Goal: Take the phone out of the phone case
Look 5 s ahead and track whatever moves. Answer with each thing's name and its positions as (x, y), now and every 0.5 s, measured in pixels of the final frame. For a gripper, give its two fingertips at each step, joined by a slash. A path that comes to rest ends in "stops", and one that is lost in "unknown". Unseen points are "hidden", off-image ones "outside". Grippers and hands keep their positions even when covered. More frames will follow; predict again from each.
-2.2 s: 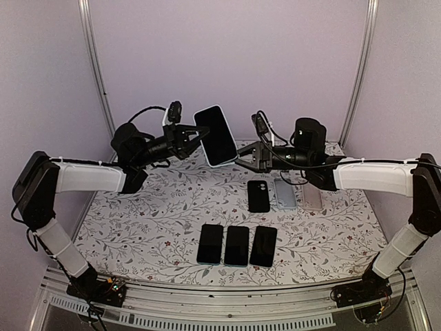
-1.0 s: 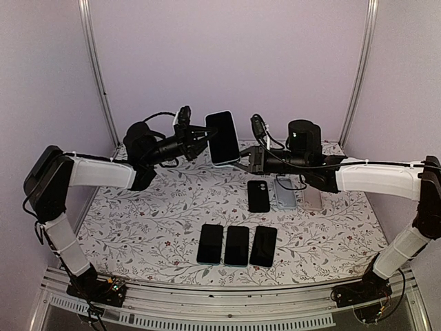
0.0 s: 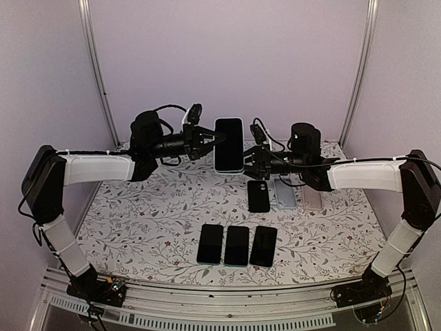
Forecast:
black phone: (229, 145) (228, 146) (230, 138) (232, 127) (223, 121) (221, 117) (219, 118) (217, 119) (216, 120) stops
light blue phone case: (229, 146) (228, 148) (230, 139) (232, 128) (223, 122) (221, 118) (219, 119) (217, 119) (216, 120) stops
robot's left gripper: (226, 141)/(226, 140) (232, 152)/(232, 145) (221, 155)/(222, 143) (214, 159)/(213, 146) (215, 152)/(212, 137) (216, 147)/(213, 130) (216, 148)/(213, 130) (212, 149)/(208, 133) (212, 152)/(209, 136) (216, 149)/(212, 133) (218, 151)/(215, 135)
robot's right gripper: (231, 160)/(233, 165) (233, 155)/(233, 156) (234, 146)/(235, 148) (236, 135)/(236, 136) (225, 132)/(225, 133) (223, 127)/(223, 128) (220, 129)/(221, 130) (219, 129)/(219, 130) (219, 129)/(219, 129) (216, 132)/(217, 132) (216, 132)/(217, 132)

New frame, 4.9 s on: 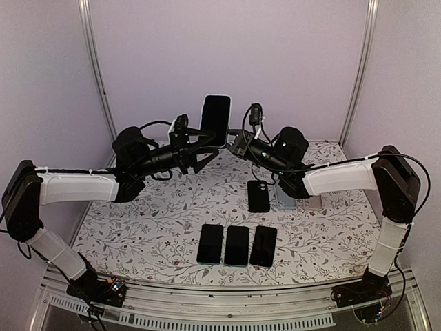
black phone: (214, 121) (214, 121) (214, 121) (215, 121) (216, 121) (216, 121) (216, 121) (216, 123) (217, 127) (218, 131) (218, 134)
light blue phone case: (214, 122) (214, 122) (214, 121) (215, 121) (216, 121) (216, 121) (216, 121) (216, 124) (217, 129) (220, 133) (227, 132)
robot's left gripper: (218, 151)/(215, 135) (217, 149)/(214, 133) (211, 149)/(208, 134) (208, 148)/(205, 134) (207, 146)/(204, 136) (206, 145)/(204, 137) (206, 145)/(204, 139) (206, 143)/(205, 141) (206, 147)/(206, 145) (205, 151)/(206, 150) (206, 152)/(206, 151)
robot's right gripper: (216, 132)/(217, 132) (216, 132)/(217, 133) (215, 133)/(216, 133) (214, 133)/(215, 134) (213, 134)/(214, 134) (213, 135)/(213, 135) (212, 135)/(212, 136) (212, 136)/(213, 136) (214, 141)/(215, 142) (220, 144)/(221, 145) (224, 145)/(225, 145)

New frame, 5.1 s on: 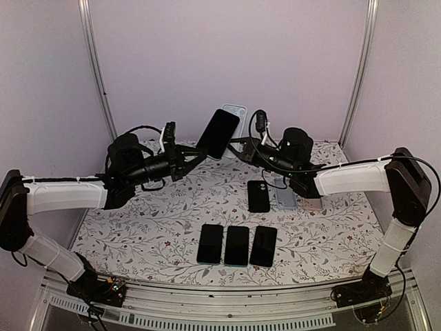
black phone: (218, 134) (216, 137) (212, 135) (209, 134) (208, 132) (208, 133) (206, 136) (192, 153) (172, 184) (171, 222) (175, 231)
light blue phone case: (229, 131) (234, 131) (234, 134) (230, 159) (229, 185) (232, 195) stops
robot's left gripper: (205, 153)/(206, 152) (204, 156)/(204, 155) (201, 154)/(201, 153) (199, 153)/(199, 152) (198, 152)/(198, 151) (198, 152)/(198, 151) (196, 156)/(196, 155) (183, 171)/(183, 170) (165, 199)/(166, 198) (165, 235)/(165, 234) (170, 245)/(171, 243)
robot's right gripper: (227, 142)/(229, 142) (231, 142)/(232, 143) (233, 143)/(235, 144) (231, 170)/(233, 171) (230, 194)/(232, 195) (230, 197)/(235, 200) (234, 198)/(243, 202) (233, 190)/(245, 194) (233, 163)/(251, 167) (236, 161)/(255, 165) (236, 161)/(255, 165)

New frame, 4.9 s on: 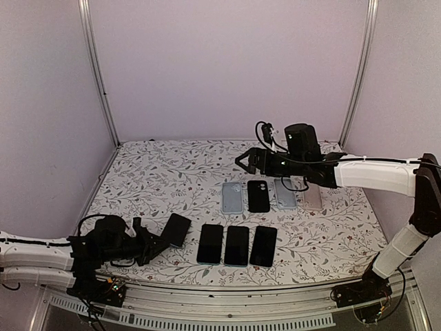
robot's left gripper: (170, 244)/(170, 243) (167, 258)/(169, 251) (163, 256)/(167, 247) (154, 223)/(168, 206) (149, 182)/(169, 172) (136, 157)/(156, 152) (115, 161)/(136, 158) (95, 163)/(117, 160) (94, 175)/(116, 172) (101, 172)/(123, 173) (103, 169)/(126, 171)
robot's right gripper: (236, 161)/(255, 165) (237, 163)/(256, 166) (237, 163)/(256, 166) (241, 154)/(260, 158) (258, 148)/(281, 153) (294, 149)/(319, 155) (325, 161)/(348, 169) (341, 157)/(363, 165) (346, 168)/(368, 173) (339, 168)/(360, 169) (337, 168)/(359, 169)

